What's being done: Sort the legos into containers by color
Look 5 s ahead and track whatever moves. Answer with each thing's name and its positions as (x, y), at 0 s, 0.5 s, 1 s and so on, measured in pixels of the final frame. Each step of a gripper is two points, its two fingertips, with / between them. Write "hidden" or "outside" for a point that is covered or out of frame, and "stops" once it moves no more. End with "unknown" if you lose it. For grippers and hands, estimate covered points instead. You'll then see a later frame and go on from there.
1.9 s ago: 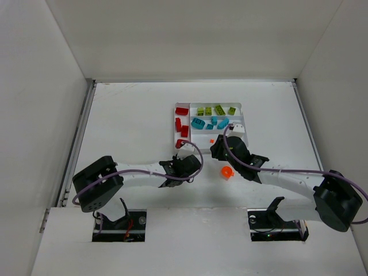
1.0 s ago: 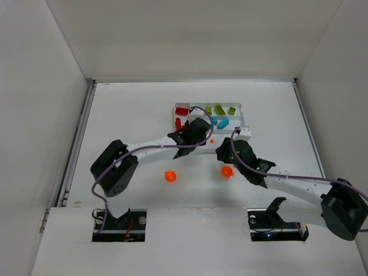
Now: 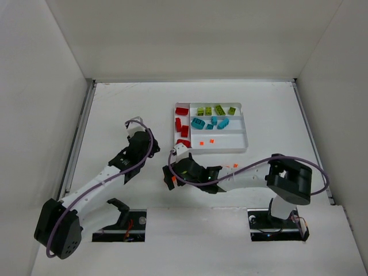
round orange lego piece: (171, 177) (171, 180) hidden hidden (208, 142) stops
robot's left gripper: (148, 144)/(156, 141) (143, 148)/(151, 145) (149, 154)/(159, 152) (181, 166)/(192, 167) (209, 170)/(222, 174) (219, 173)/(231, 179) (219, 170)/(231, 175) (220, 168)/(230, 172) (216, 161)/(225, 165) (200, 135)/(209, 136) (195, 134)/(205, 135)
robot's right gripper: (165, 179)/(180, 170) (165, 180)/(175, 174) (178, 163)/(186, 160) (205, 138)/(214, 138) (215, 132)/(226, 134) (233, 136)/(244, 141) (232, 139)/(244, 143) (232, 139)/(244, 144) (231, 141)/(241, 145) (234, 144)/(240, 147) (231, 155)/(239, 158)

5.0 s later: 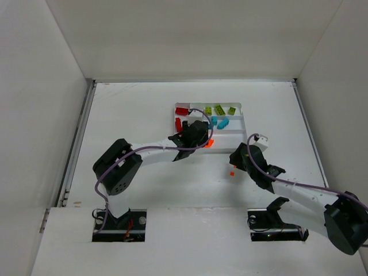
tiny orange square lego: (236, 166) hidden hidden hidden hidden hidden hidden (225, 144) stops
robot's left gripper: (194, 134)/(205, 135) (189, 140)/(200, 141) (189, 142)/(200, 143) (188, 142)/(198, 142) (187, 141)/(197, 142) (186, 142)/(197, 142) (209, 156)/(219, 159) (226, 171)/(235, 175) (227, 171)/(234, 175) (229, 172)/(235, 174) (230, 171)/(235, 173)
robot's right gripper: (231, 156)/(239, 159) (234, 164)/(242, 168) (233, 163)/(239, 166) (232, 161)/(236, 163) (229, 160)/(233, 162) (226, 157)/(228, 157) (228, 133)/(236, 136) (247, 133)/(249, 134) stops

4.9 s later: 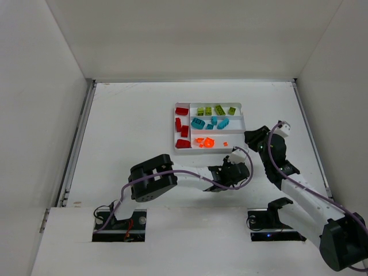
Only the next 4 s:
robot's left gripper: (230, 171)/(236, 173) (230, 171)/(234, 173) (230, 171)/(233, 173) (222, 154)/(226, 155) (213, 131)/(221, 133) (192, 134)/(202, 135) (143, 146)/(156, 141) (128, 158)/(140, 151) (130, 161)/(141, 154)
robot's right gripper: (246, 131)/(249, 134) (247, 130)/(251, 134) (247, 130)/(252, 134) (247, 131)/(252, 135) (246, 132)/(251, 136) (247, 134)/(249, 136) (257, 129)/(265, 136) (265, 140)/(273, 148) (264, 144)/(272, 153)

